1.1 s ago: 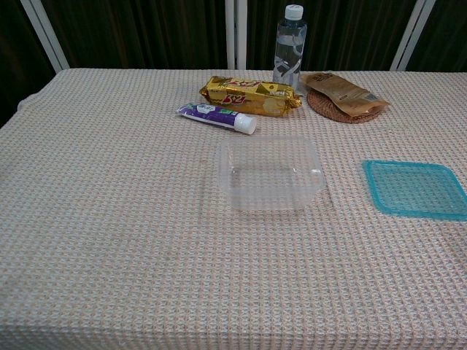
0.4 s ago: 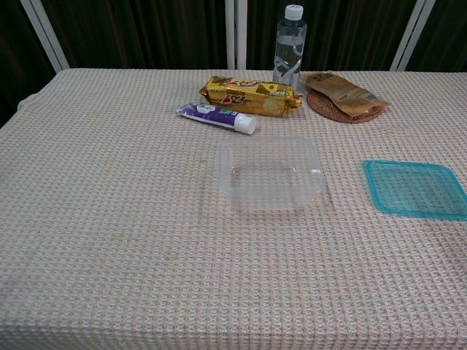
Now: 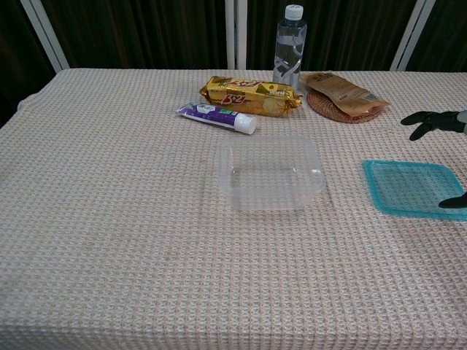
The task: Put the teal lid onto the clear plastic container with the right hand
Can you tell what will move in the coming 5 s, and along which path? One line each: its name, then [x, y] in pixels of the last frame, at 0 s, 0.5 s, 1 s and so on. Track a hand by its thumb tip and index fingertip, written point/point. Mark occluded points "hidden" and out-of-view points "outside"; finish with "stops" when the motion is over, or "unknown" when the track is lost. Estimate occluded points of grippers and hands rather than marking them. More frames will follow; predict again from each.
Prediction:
teal lid: [417, 190] [417, 189] [416, 190] [417, 178] [375, 164] [310, 161] [271, 163] [270, 162] [272, 163] stops
right hand: [439, 205]/[411, 139] [420, 214]/[398, 158] [418, 217]/[397, 161] [419, 206]/[398, 148] [384, 197]/[353, 132] [315, 193]/[290, 128] [267, 193]/[257, 133] [261, 190]/[258, 133] [263, 191]/[260, 134] [266, 195]/[261, 132] [279, 199]/[268, 127]

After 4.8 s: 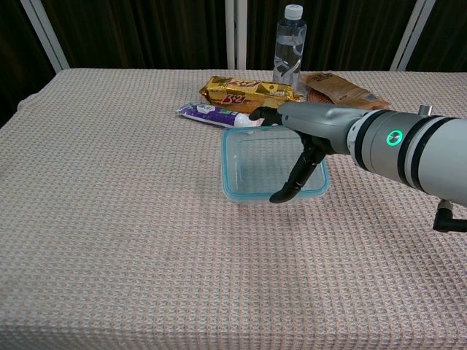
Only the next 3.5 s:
right hand: [270, 201]/[262, 128] [293, 196]/[276, 127] [305, 195]/[286, 132] [307, 199]/[290, 137] [313, 211]/[290, 142] [328, 235]/[298, 163] [334, 236]/[303, 161] outside

